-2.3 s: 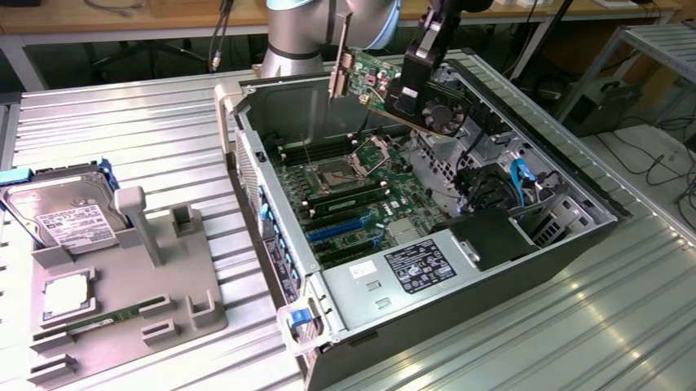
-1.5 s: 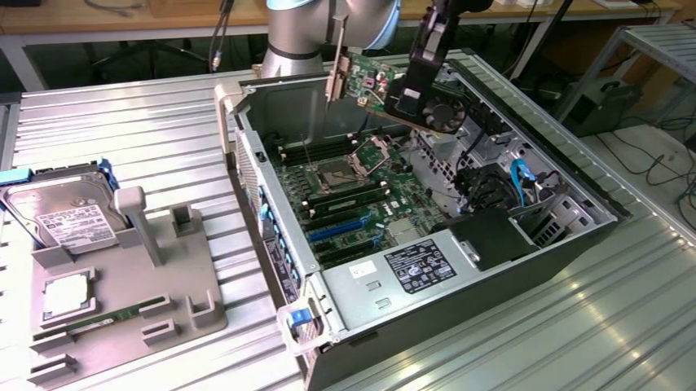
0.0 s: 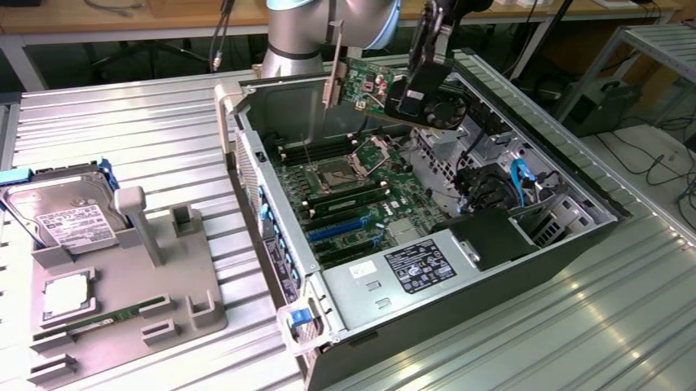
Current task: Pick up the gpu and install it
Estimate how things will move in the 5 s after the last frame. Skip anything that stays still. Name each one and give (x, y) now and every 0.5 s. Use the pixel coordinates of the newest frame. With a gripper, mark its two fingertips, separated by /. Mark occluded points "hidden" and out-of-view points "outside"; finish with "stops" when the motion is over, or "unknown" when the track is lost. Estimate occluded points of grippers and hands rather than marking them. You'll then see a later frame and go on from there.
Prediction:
green graphics card with black fan: (396, 95) (395, 95) (395, 96) (394, 97) (394, 98) (394, 101) (394, 104) (394, 107) (394, 111) (393, 117) (391, 127)
gripper: (408, 103)/(408, 112) (408, 103)/(408, 112) (407, 103)/(408, 112) (407, 103)/(409, 113) (406, 104)/(409, 113) (405, 104)/(410, 113) (405, 104)/(411, 114) (404, 105)/(411, 114) (403, 110)/(410, 119) (400, 120)/(407, 130) (394, 138)/(401, 147)

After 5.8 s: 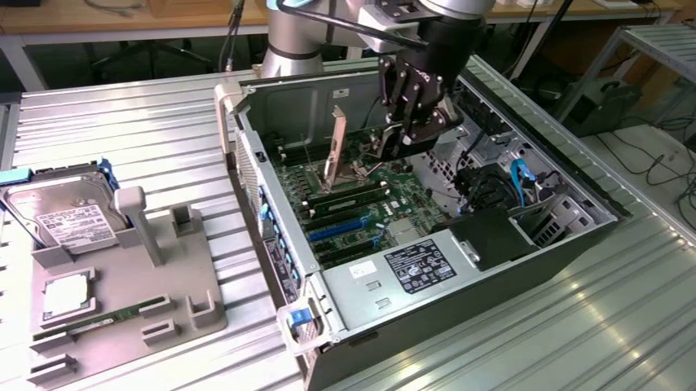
green graphics card with black fan: (388, 142) (387, 147) (385, 151) (382, 155) (380, 161) (375, 166) (370, 172) (366, 176) (361, 179) (357, 183) (353, 186)
gripper: (392, 144)/(399, 154) (390, 148)/(397, 157) (389, 153)/(396, 162) (387, 158)/(393, 167) (384, 163)/(391, 172) (383, 168)/(389, 177) (377, 172)/(383, 181) (372, 178)/(378, 187) (368, 182)/(374, 191) (364, 187)/(370, 196) (358, 189)/(364, 198)

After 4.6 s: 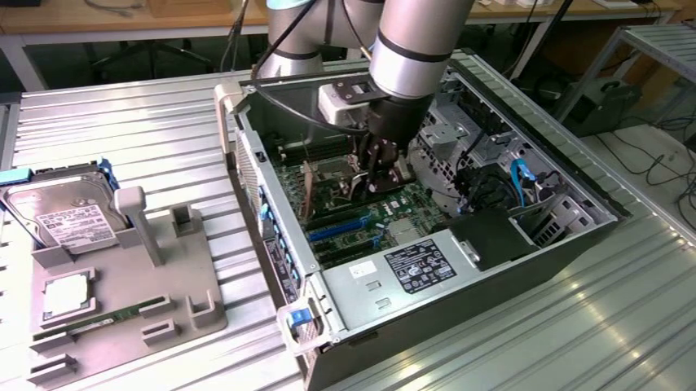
green graphics card with black fan: (356, 184) (352, 186) (349, 189) (347, 193) (346, 195) (344, 199) (341, 202) (339, 206) (338, 207) stops
gripper: (363, 188)/(368, 197) (358, 189)/(363, 198) (358, 192)/(363, 202) (356, 195)/(361, 205) (357, 200)/(362, 209) (352, 202)/(357, 211) (352, 207)/(357, 216) (350, 210)/(355, 219) (347, 213)/(352, 222) stops

